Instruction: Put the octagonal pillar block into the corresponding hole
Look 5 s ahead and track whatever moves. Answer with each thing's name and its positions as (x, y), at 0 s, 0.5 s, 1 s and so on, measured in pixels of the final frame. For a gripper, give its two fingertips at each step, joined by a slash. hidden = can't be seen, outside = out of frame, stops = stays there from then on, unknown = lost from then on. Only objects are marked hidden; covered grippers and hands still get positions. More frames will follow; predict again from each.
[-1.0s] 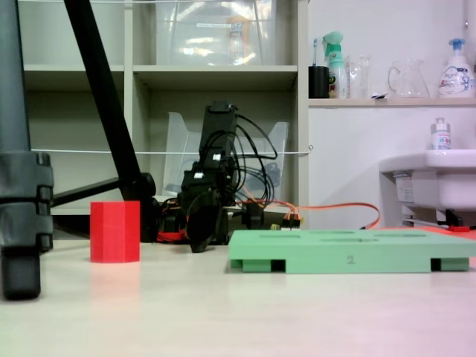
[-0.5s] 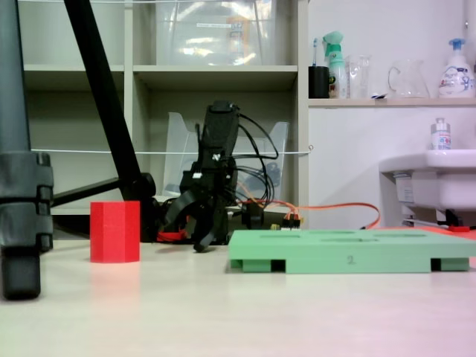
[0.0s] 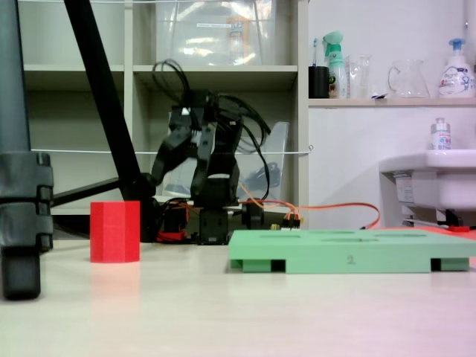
red octagonal block: (115, 231) (115, 231) (115, 231) (115, 231) (116, 231) (119, 230) (139, 219) (203, 181) (312, 156) (365, 180) (379, 194)
gripper: (158, 179)/(183, 183) (131, 138)/(169, 144) (103, 178)/(153, 181) (89, 201)/(141, 204) (84, 225)/(136, 226) (91, 236)/(141, 235) (115, 210)/(158, 210) (183, 159)/(224, 160) (293, 155)/(333, 146) (342, 181)/(383, 168) (368, 195)/(409, 179)

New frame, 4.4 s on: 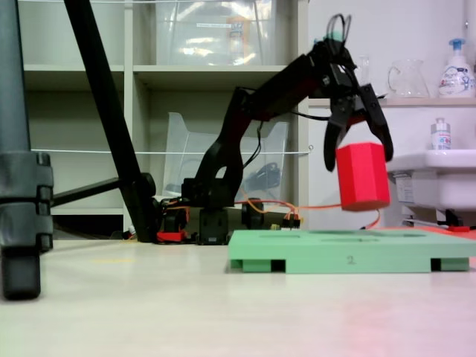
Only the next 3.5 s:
red octagonal block: (362, 177) (376, 191) (390, 205) (400, 223) (402, 227) stops
gripper: (336, 173)/(377, 160) (365, 193)/(406, 177) (372, 209)/(413, 195) (379, 219)/(421, 205) (370, 179)/(415, 160) (236, 42)/(280, 51) (150, 112)/(175, 138) (186, 213)/(195, 239)

